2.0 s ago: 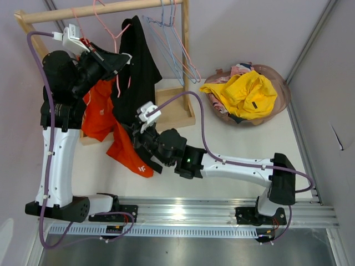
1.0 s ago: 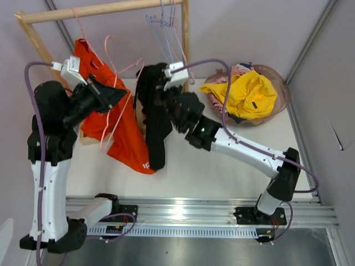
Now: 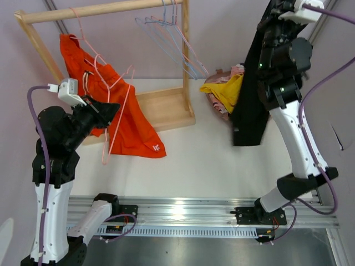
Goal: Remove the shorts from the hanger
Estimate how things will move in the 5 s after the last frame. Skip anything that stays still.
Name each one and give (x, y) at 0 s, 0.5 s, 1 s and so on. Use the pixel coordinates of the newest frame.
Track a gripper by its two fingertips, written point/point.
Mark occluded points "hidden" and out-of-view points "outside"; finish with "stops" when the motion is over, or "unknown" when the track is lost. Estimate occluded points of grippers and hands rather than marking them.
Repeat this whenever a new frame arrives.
black shorts: (258, 80) (256, 58) (241, 86) (244, 95) (236, 93) stops
pink wire hanger: (115, 108) (116, 107) (119, 84) (126, 47) (141, 42) (146, 43) (149, 43) stops
pink wire hanger: (92, 47) (92, 47) (92, 47) (92, 47) (92, 47) (92, 47) hidden (92, 47) (92, 47) (91, 41) (90, 35)
robot's left gripper: (119, 104)/(119, 104) (119, 101)/(119, 101) (124, 79)/(124, 79) (131, 36)/(131, 36) (145, 37)/(145, 37) (143, 40)/(152, 35) (118, 37)/(129, 32) (92, 61)/(105, 53) (94, 60)/(105, 53) (106, 55)/(106, 55) (101, 47)/(101, 47)
robot's right gripper: outside outside (262, 73)/(262, 73) (256, 103)/(256, 103) (244, 95)/(256, 105) (251, 73)/(269, 80) (255, 80)/(275, 86) (255, 87)/(275, 92) (252, 92)/(272, 97) (239, 97)/(258, 100) (146, 133)/(164, 119)

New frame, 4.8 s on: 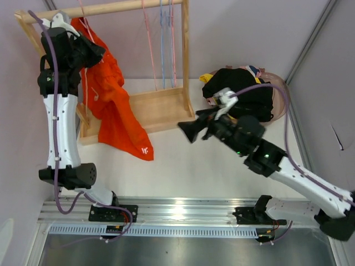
orange shorts: (111, 99) (109, 99) (110, 99) (126, 114) (127, 126) (144, 136) (162, 144) (197, 123) (241, 85) (256, 84) (254, 93)
pink wire hanger: (91, 34) (88, 38) (89, 45) (99, 59) (105, 90) (100, 59) (105, 51) (110, 48) stops
robot's left gripper: (103, 50)/(103, 50) (103, 57)/(103, 57) (104, 64)/(104, 64) (103, 58)/(103, 58) (108, 91)/(108, 91) (99, 55)/(99, 55) (108, 40)/(108, 40) (109, 63)/(118, 56) (110, 86)/(126, 78) (108, 90)/(124, 83) (111, 95)/(126, 88)
robot's right gripper: (179, 122)/(197, 111) (117, 132)/(136, 118) (115, 125)/(115, 125) (138, 158)/(138, 158) (128, 97)/(128, 97) (150, 143)/(150, 143) (177, 151)/(177, 151) (218, 91)/(218, 91) outside (263, 48)/(263, 48) (244, 106)/(244, 106)

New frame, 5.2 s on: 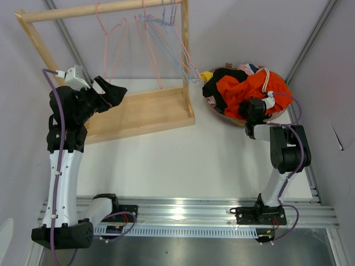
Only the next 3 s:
robot's left gripper: (110, 96)/(125, 89) (110, 97)/(125, 91) (109, 100)/(125, 93) (106, 102)/(123, 96) (109, 120)/(125, 118) (101, 130)/(119, 128) (95, 128)/(116, 126)
robot's right gripper: (242, 104)/(242, 104) (237, 89)/(250, 100) (246, 77)/(263, 88) (235, 84)/(253, 93) (223, 118)/(240, 115) (241, 141)/(255, 134) (246, 141)/(263, 134)

